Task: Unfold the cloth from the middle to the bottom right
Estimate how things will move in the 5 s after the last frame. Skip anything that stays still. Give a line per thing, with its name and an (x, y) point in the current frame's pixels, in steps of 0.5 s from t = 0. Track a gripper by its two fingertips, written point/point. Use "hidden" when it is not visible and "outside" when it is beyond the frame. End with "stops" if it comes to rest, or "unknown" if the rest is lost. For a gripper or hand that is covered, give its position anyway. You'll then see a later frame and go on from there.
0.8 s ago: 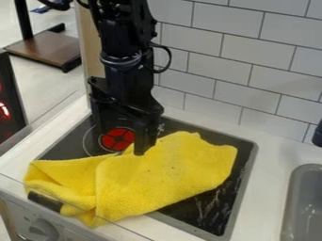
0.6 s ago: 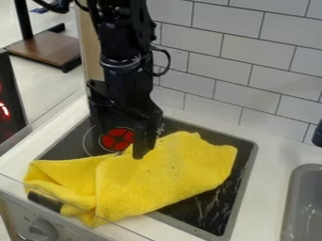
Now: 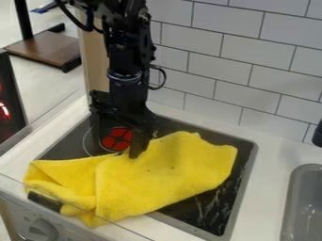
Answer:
yellow cloth: (136, 177) (136, 176) (135, 175) (133, 175) (132, 174) (138, 182) (144, 190) (146, 193) stops
black robot gripper: (99, 139)/(133, 158) (97, 140)/(128, 156) (103, 141)/(127, 152) (110, 141)/(125, 149) (116, 141)/(123, 145) (149, 181)/(157, 185) (182, 220)/(191, 225) (194, 238)/(204, 239) (189, 229)/(210, 239) (177, 195)/(219, 231) (162, 164)/(208, 201)

